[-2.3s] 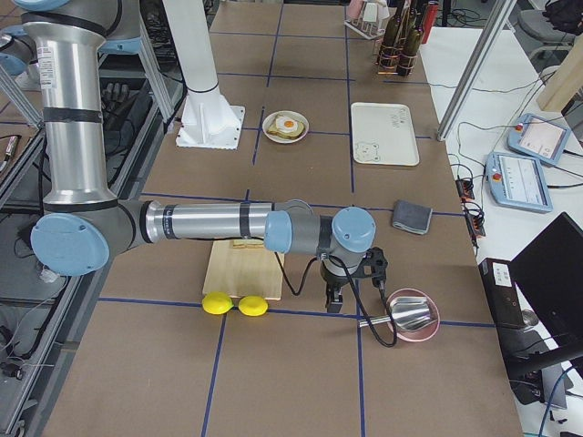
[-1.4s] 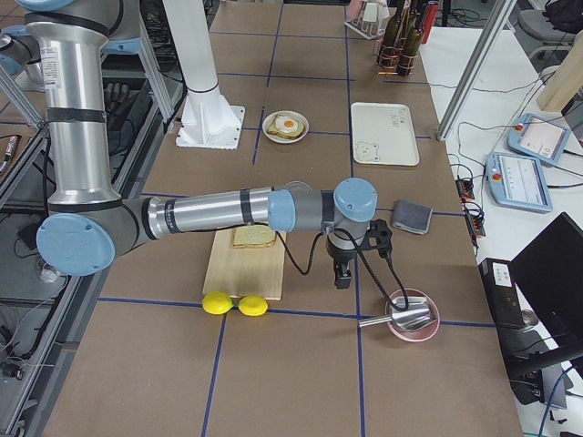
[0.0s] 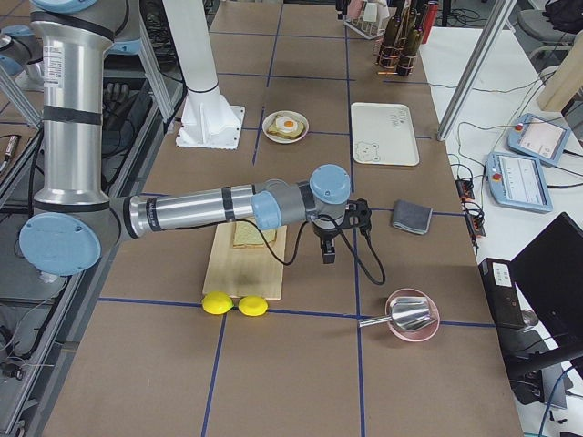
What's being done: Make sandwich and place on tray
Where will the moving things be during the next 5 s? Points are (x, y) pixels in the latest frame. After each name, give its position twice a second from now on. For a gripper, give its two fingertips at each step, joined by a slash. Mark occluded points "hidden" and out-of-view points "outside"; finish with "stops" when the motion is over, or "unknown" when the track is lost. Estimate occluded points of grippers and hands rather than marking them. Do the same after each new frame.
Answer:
slice of bread: (254, 235) (254, 235) (254, 235) (254, 235) (254, 235) (254, 235) (254, 235) (254, 235) (257, 227) (261, 215) (265, 203)
robot's left gripper: (342, 16)/(337, 21) (338, 26)/(336, 31) (332, 42)/(332, 46) (329, 51)/(330, 55) (326, 61)/(327, 65) stops
robot's right gripper: (323, 229)/(326, 258) (301, 230)/(300, 258) (286, 221)/(284, 248) (269, 224)/(267, 249) (261, 228)/(259, 251) (255, 233)/(254, 248) (253, 238)/(252, 249) (253, 242)/(252, 250) (252, 245)/(252, 247) (252, 236)/(252, 238) (261, 215)/(261, 216)

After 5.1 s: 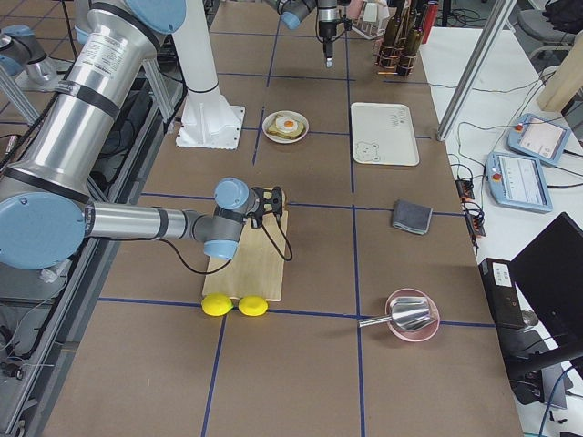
slice of bread: (266, 201) (278, 170) (289, 140) (290, 129) (289, 123) stops
robot's left gripper: (324, 63)/(326, 68) (323, 65)/(326, 70) (318, 70)/(321, 75) (317, 72)/(320, 76) (317, 72)/(320, 76) (317, 72)/(320, 76) (317, 76)/(319, 80) (304, 93)/(305, 97) (291, 106)/(291, 110) (287, 112)/(287, 115) (287, 114)/(287, 115)
robot's right gripper: (263, 211)/(263, 212) (282, 175)/(282, 176) (290, 141)/(290, 143) (283, 121)/(283, 122) (282, 123)/(282, 124) (286, 125)/(285, 126) (289, 119)/(287, 129) (298, 106)/(294, 125) (304, 105)/(300, 125) stops

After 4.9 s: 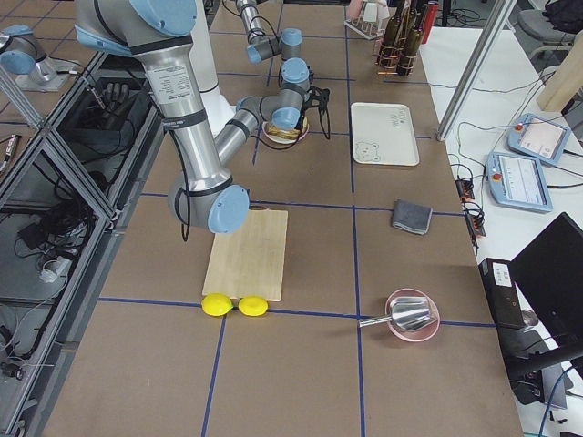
slice of bread: (287, 123) (287, 123) (287, 123) (294, 119) (305, 113) (323, 110) (351, 111) (380, 113) (390, 116) stops
white plate with egg on toast: (285, 127) (285, 127) (286, 127) (292, 124) (302, 119) (320, 117) (349, 118) (377, 121) (388, 125) stops
robot's left gripper: (287, 114)/(287, 115) (287, 114)/(287, 115) (287, 115)/(287, 116) (288, 112)/(288, 112) (294, 104)/(294, 105) (307, 105)/(307, 105) (334, 106)/(335, 107) (359, 114)/(359, 114) (366, 119)/(367, 119) (365, 119)/(368, 119) (355, 112)/(363, 113)
robot's right gripper: (306, 107)/(301, 127) (306, 106)/(301, 127) (305, 107)/(300, 128) (308, 118)/(303, 139) (307, 127)/(303, 147) (308, 136)/(306, 156) (309, 154)/(310, 174) stops

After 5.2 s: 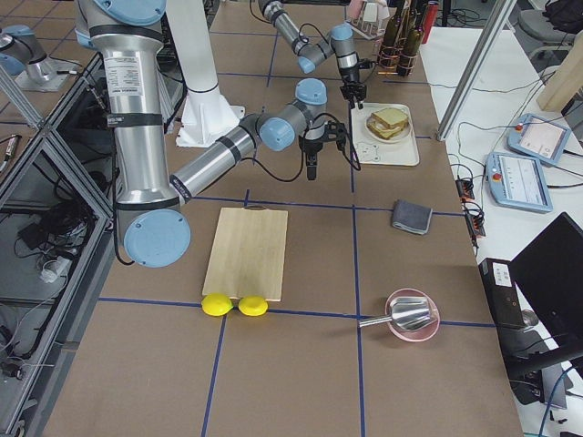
robot's left gripper: (351, 109)/(358, 109) (336, 85)/(343, 88) (339, 48)/(344, 56) (343, 20)/(344, 31) outside/(334, 6) outside outside outside outside stops
robot's right gripper: (311, 158)/(312, 179) (315, 170)/(316, 191) (322, 200)/(328, 223) (318, 230)/(322, 259) (317, 234)/(320, 264) (316, 239)/(318, 270) (318, 238)/(320, 268) (319, 237)/(321, 267) (317, 239)/(319, 269) (316, 240)/(318, 271) (311, 249)/(313, 279)

